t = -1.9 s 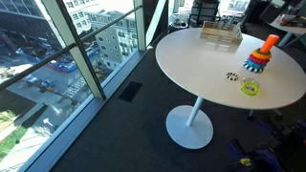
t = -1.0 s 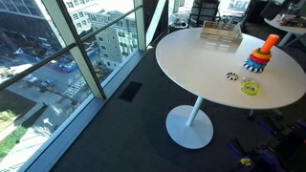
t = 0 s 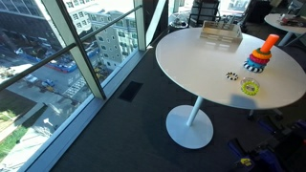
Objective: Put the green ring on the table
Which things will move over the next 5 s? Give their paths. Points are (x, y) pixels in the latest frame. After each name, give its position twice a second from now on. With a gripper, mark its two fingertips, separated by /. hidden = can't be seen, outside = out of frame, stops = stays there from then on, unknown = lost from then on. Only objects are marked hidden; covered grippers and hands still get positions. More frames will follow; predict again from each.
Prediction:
gripper: (302, 3)/(276, 7) outside/(288, 19) outside/(284, 33) outside/(280, 39) outside/(280, 40) (296, 44)/(270, 42) (292, 45)/(267, 41) (288, 45)/(265, 41) (282, 47)/(261, 43) (279, 49)/(258, 45) (282, 49)/(261, 45)

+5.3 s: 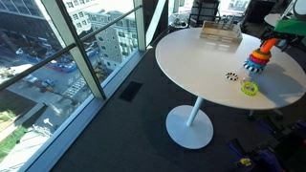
gripper: (281, 51)/(261, 47) (278, 50)/(258, 46) (274, 50)/(255, 46) (276, 49)/(256, 44) (276, 52)/(256, 47) (276, 53)/(256, 48) (274, 55)/(255, 49) (273, 54)/(255, 49) (271, 54)/(252, 50) (266, 55)/(252, 51) (266, 53)/(253, 50)

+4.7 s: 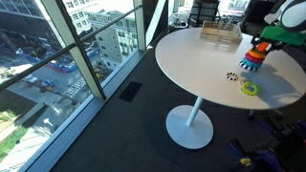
green ring: (259, 50) (261, 47) (265, 38) (273, 27) (265, 32) (258, 43) (255, 58) (252, 69) (249, 77) (248, 79) (247, 79)
gripper: (265, 54)/(253, 50) (267, 52)/(254, 48) (271, 43)/(259, 39) (275, 32)/(262, 27) (269, 33)/(255, 29) (264, 47)/(250, 43) (262, 62)/(248, 59) (259, 72)/(244, 71) (256, 79)/(242, 78) (254, 81)/(240, 80) (258, 79)/(238, 78)

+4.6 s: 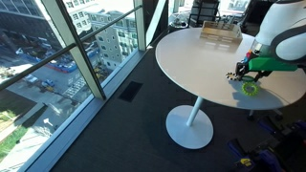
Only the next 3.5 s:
gripper: (254, 81)/(240, 80) (258, 79)/(238, 78) (262, 77)/(241, 76) (271, 72)/(249, 73) (286, 63)/(262, 66) outside/(282, 48) outside/(304, 27) outside

